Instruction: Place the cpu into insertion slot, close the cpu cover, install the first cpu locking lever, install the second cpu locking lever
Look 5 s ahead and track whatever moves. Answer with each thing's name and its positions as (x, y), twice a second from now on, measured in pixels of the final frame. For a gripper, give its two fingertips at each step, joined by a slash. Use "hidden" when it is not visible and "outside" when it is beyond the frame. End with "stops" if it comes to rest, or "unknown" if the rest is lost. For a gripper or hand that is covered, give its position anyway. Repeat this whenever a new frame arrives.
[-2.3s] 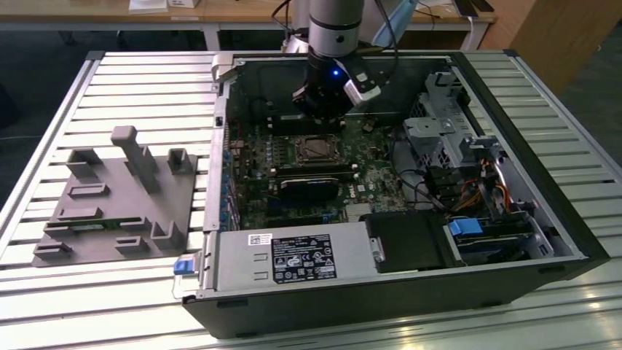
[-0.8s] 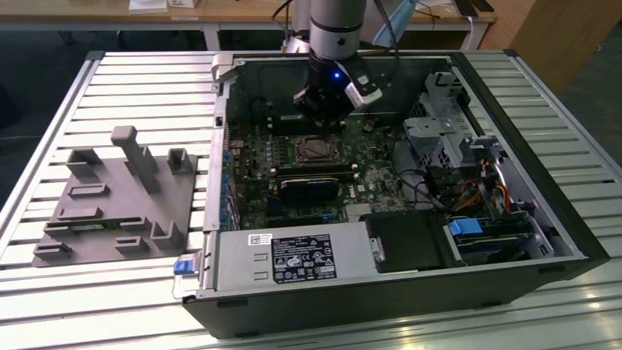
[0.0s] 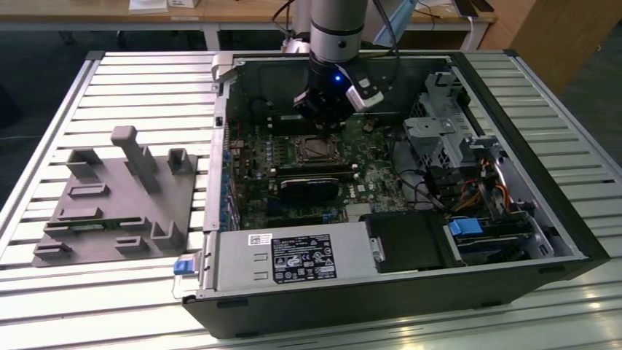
gripper: (324, 141)/(324, 141) (324, 138)/(324, 138) (325, 135)/(325, 135) (325, 135)/(325, 135) (326, 138)/(325, 138) (327, 142)/(326, 143) (327, 147)/(327, 147) (328, 150)/(328, 150) stops

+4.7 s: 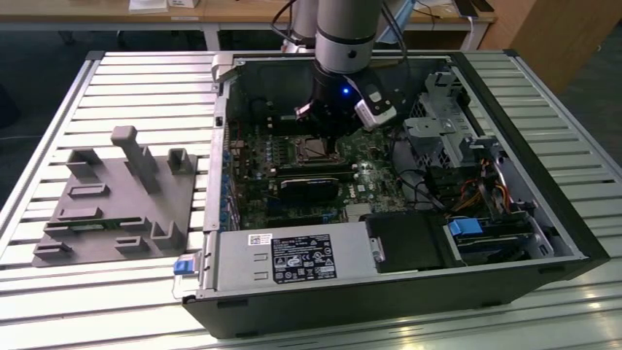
gripper: (329, 155)/(328, 155) (328, 154)/(328, 154) (328, 157)/(328, 157) (323, 159)/(323, 159) (312, 160)/(312, 160) (311, 162)/(311, 162) (311, 162)/(310, 162) (308, 164)/(308, 164) stops

